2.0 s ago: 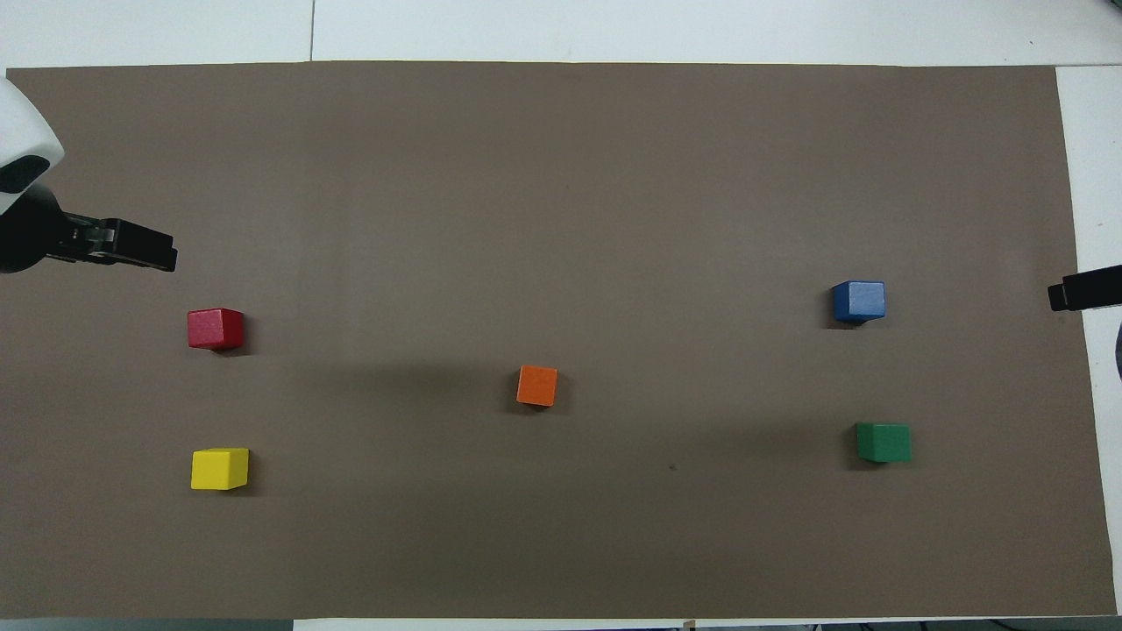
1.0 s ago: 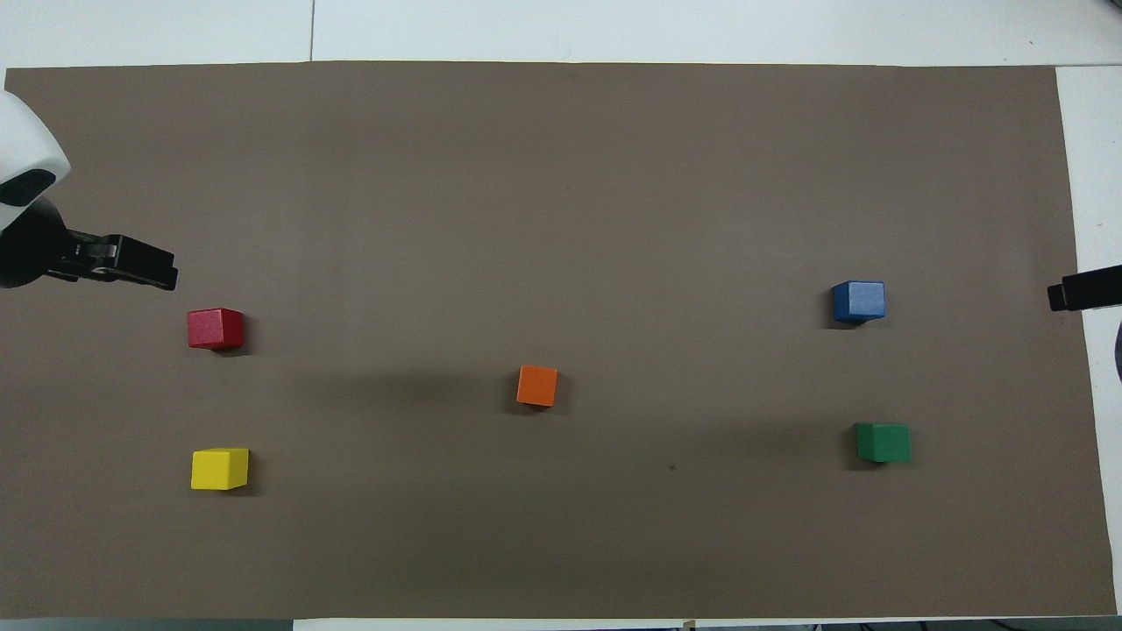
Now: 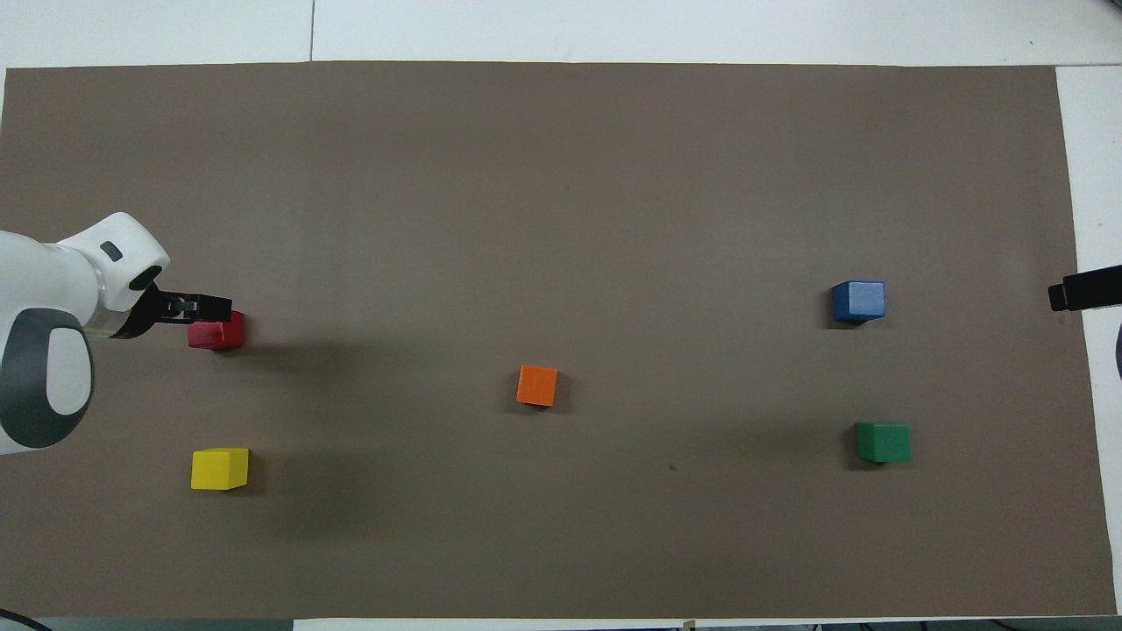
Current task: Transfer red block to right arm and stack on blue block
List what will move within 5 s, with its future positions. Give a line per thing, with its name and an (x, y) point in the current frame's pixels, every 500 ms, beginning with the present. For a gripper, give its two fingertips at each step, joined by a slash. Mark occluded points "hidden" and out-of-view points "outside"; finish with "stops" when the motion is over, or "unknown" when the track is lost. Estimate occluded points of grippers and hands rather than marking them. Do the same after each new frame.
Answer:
red block: (216, 328) (216, 327) (214, 323) (257, 339) (419, 394) (528, 393) (647, 424) (671, 438) (684, 456) stops
robot's left gripper: (225, 312)/(157, 311) (241, 330)/(178, 330) (227, 322)/(190, 324) (243, 307)/(201, 327) (438, 376)/(401, 416) (533, 324)/(523, 381) (667, 399)/(670, 458) (684, 407)/(689, 464) (686, 422)/(691, 476) (695, 426)/(700, 479) (695, 426)/(700, 478)
robot's right gripper: outside/(1059, 297) outside/(1060, 297) outside/(1045, 306) (988, 311)/(926, 315) (898, 315)/(886, 313) (818, 343)/(849, 345) (734, 396)/(787, 405) (685, 437)/(747, 447) (656, 439)/(721, 453) (651, 440)/(707, 454) (652, 440)/(689, 449)

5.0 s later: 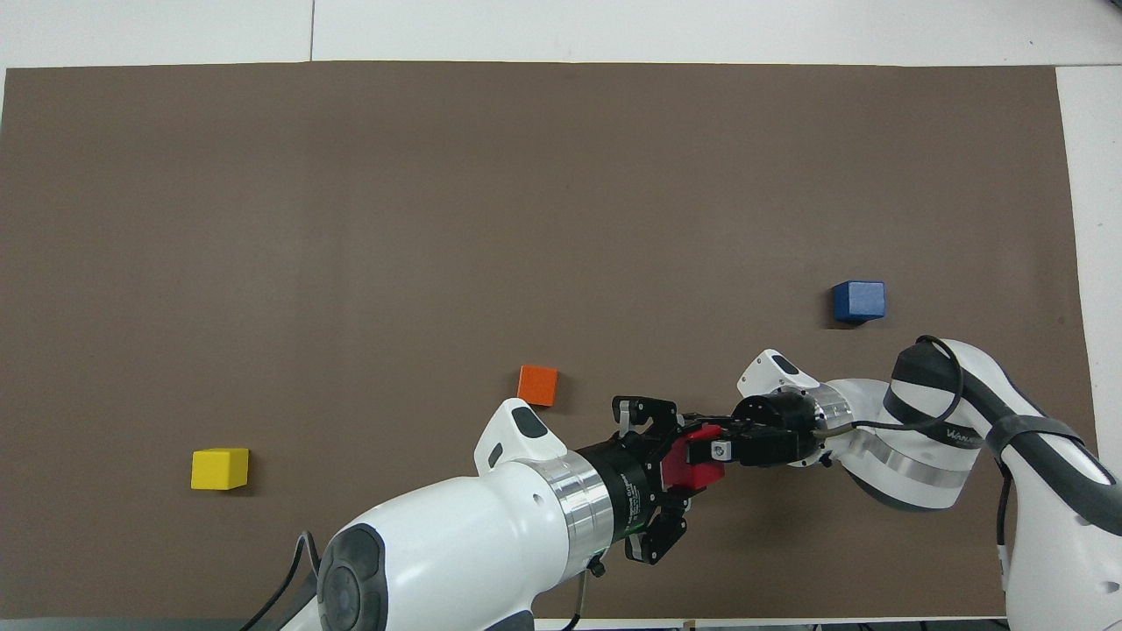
red block: (692, 459) (684, 449) (693, 436) (727, 401) (833, 373) (898, 325) (897, 304) (880, 299) (873, 296) stops
robot's left gripper: (695, 426)/(700, 478) (668, 388)/(681, 477) (530, 315)/(542, 411) (392, 269)/(384, 355) (319, 277)/(262, 342) (229, 290)/(143, 324) (196, 314)/(102, 326) (183, 279)/(91, 293) (189, 281)/(96, 294) (199, 284)/(106, 295) (204, 269)/(111, 279)
robot's right gripper: (652, 440)/(689, 449) (650, 432)/(685, 443) (647, 423)/(680, 433) (680, 386)/(694, 394) (804, 365)/(798, 376) (898, 314)/(868, 319) (893, 288)/(855, 286) (887, 291)/(850, 289) (883, 290)/(846, 287) (879, 285)/(842, 282) (876, 285)/(838, 281)

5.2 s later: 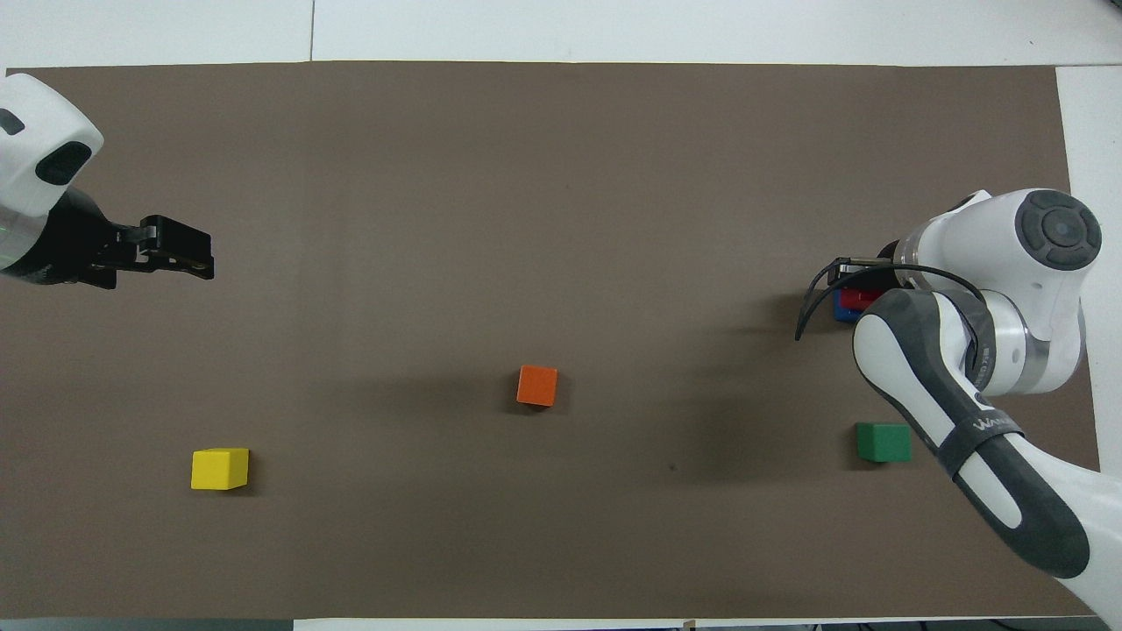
robot's right gripper: (876, 285)/(838, 281) (875, 287)/(837, 283) (879, 287)/(829, 282) (889, 292)/(828, 286) (900, 295)/(837, 288) (933, 283)/(863, 278) (1013, 239)/(929, 247) (1047, 270)/(958, 279) outside/(1021, 299) outside/(1036, 308) outside/(1050, 318)

